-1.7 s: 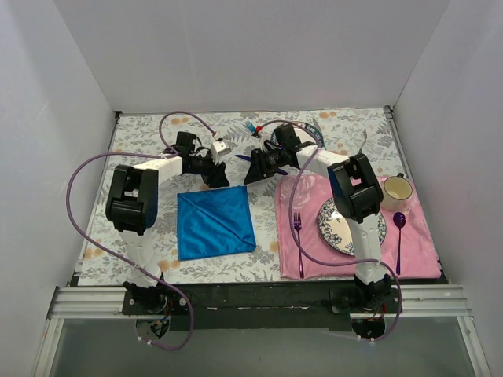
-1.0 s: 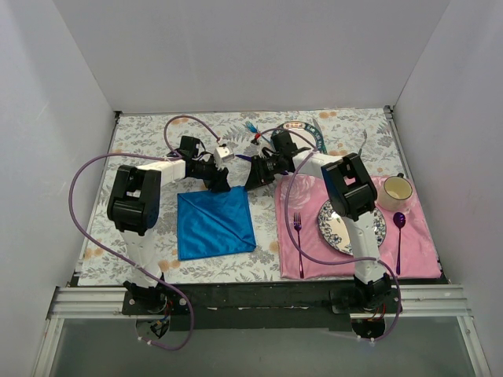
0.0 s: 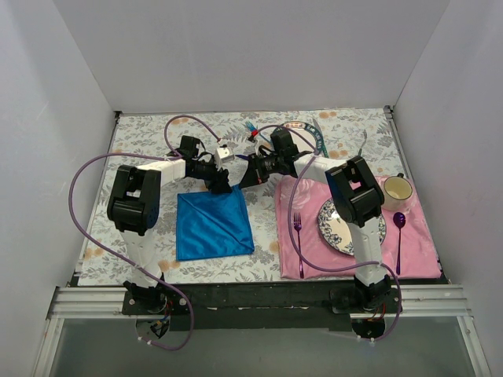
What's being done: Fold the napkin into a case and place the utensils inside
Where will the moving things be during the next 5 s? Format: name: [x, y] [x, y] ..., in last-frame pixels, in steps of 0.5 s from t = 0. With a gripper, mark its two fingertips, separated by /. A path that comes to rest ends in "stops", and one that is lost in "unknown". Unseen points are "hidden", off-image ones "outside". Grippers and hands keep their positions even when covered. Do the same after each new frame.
robot's left gripper: [229, 182]/[233, 191] [233, 187]/[233, 190] [226, 182]/[228, 191] [227, 180]/[228, 188] [228, 184]/[228, 190] [229, 189]/[229, 189] [228, 191]/[229, 192] [228, 188]/[228, 189] [229, 191]/[229, 192] [227, 187]/[228, 194] [184, 177]/[190, 188]
robot's right gripper: [239, 186]/[239, 186] [239, 187]/[239, 187] [240, 187]/[240, 187] [240, 187]/[240, 187] [239, 186]/[239, 186] [238, 186]/[239, 184] [238, 179]/[244, 169] [236, 192]/[242, 183] [236, 192]/[240, 188] [238, 190]/[238, 190] [233, 185]/[233, 185]

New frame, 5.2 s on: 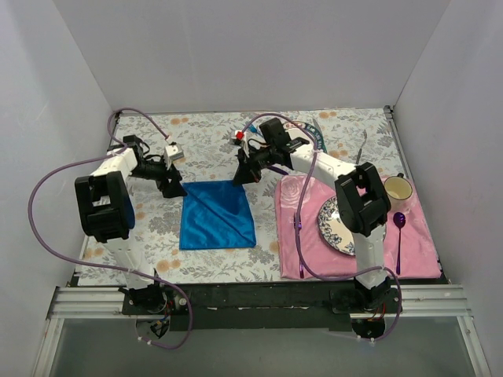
blue napkin: [217, 215] [216, 214] [217, 214] [217, 214] [218, 212] [216, 193] [212, 164] [210, 176] [213, 197] [216, 211] [217, 216]
robot's left gripper: [182, 179]/[187, 194] [183, 171]/[186, 186] [192, 174]/[192, 187] [194, 180]/[194, 188] [194, 183]/[194, 184] [183, 149]/[183, 150] [167, 120]/[168, 121] [174, 176]/[175, 177] [178, 209]/[178, 210] [176, 226]/[181, 244] [185, 214]/[192, 228]
robot's right gripper: [232, 184]/[232, 184] [229, 185]/[229, 185] [228, 185]/[228, 185] [228, 186]/[228, 186] [228, 185]/[228, 185] [236, 149]/[236, 149] [232, 121]/[232, 121] [235, 184]/[235, 184] [240, 212]/[240, 212] [252, 241]/[242, 223] [255, 210]/[255, 201]

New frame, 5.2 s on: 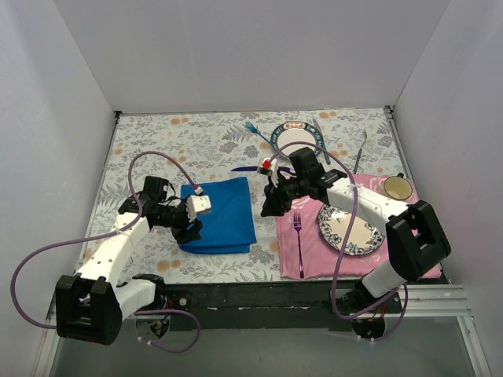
blue napkin: [217, 216] [215, 218] [210, 212] [207, 210] stops
robot's left gripper: [197, 223]/[201, 237] [195, 242]/[197, 252] [192, 236]/[198, 246] [197, 222]/[205, 232] [199, 224]/[206, 235] [199, 226]/[206, 237] [197, 235]/[203, 245] [197, 235]/[203, 245] [199, 229]/[204, 239] [200, 236]/[201, 238] [197, 236]/[200, 243]
robot's right gripper: [260, 215]/[262, 209] [254, 232]/[255, 229] [234, 201]/[236, 200] [249, 216]/[251, 214] [241, 226]/[241, 226] [241, 231]/[241, 231] stops

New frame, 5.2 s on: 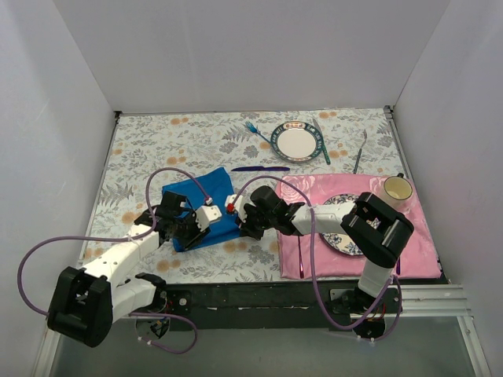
robot's left gripper: [197, 236]/[201, 242] [198, 242]/[198, 243] [198, 239]/[201, 247] [198, 214]/[211, 237] [206, 209]/[220, 233] [216, 215]/[226, 242] [216, 218]/[226, 244] [216, 214]/[227, 241] stops
robot's right gripper: [241, 233]/[241, 233] [241, 233]/[241, 233] [244, 223]/[246, 219] [243, 225]/[248, 222] [242, 228]/[245, 227] [243, 227]/[246, 226] [242, 221]/[246, 220] [243, 226]/[245, 226] [243, 226]/[243, 226] [241, 227]/[241, 227] [243, 232]/[243, 232]

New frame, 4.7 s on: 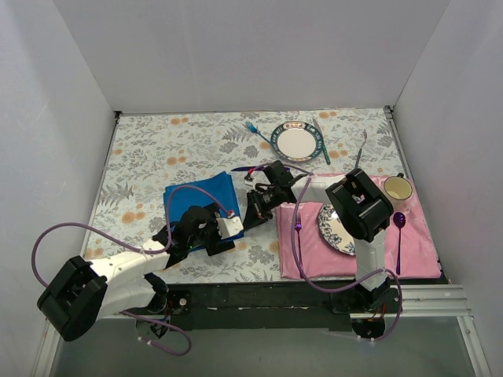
robot's left gripper: [214, 214]/[225, 240] [215, 216]/[224, 243] [213, 208]/[228, 233] [189, 194]/[202, 202] [201, 168]/[209, 173] [216, 171]/[222, 177] [225, 173]/[227, 176] [231, 175]/[232, 177] stops
robot's right gripper: [242, 230]/[242, 230] [243, 231]/[243, 231] [243, 230]/[246, 230] [237, 193]/[241, 192] [239, 187]/[240, 187] [237, 184]/[237, 184] [236, 185]/[236, 185] [236, 185]/[236, 185] [239, 184]/[240, 184] [241, 183]/[243, 183] [241, 189]/[241, 189]

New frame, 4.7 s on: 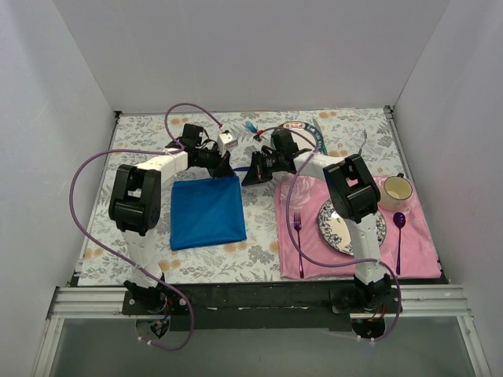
robot's left gripper: [234, 173]/[234, 174] [235, 174]/[235, 175] [231, 168]/[237, 176] [173, 121]/[196, 127] [196, 178]/[204, 165] [201, 186]/[207, 171] [196, 191]/[202, 175] [195, 188]/[201, 175] [198, 223]/[205, 205] [188, 191]/[197, 182] [189, 193]/[203, 193]
robot's right gripper: [242, 184]/[242, 184] [239, 192]/[239, 192] [242, 189]/[244, 189] [235, 139]/[242, 128] [211, 177]/[217, 181] [214, 183]/[221, 190] [217, 180]/[224, 187] [215, 206]/[220, 210] [226, 231]/[233, 237] [234, 240]/[238, 240] [228, 197]/[230, 193]

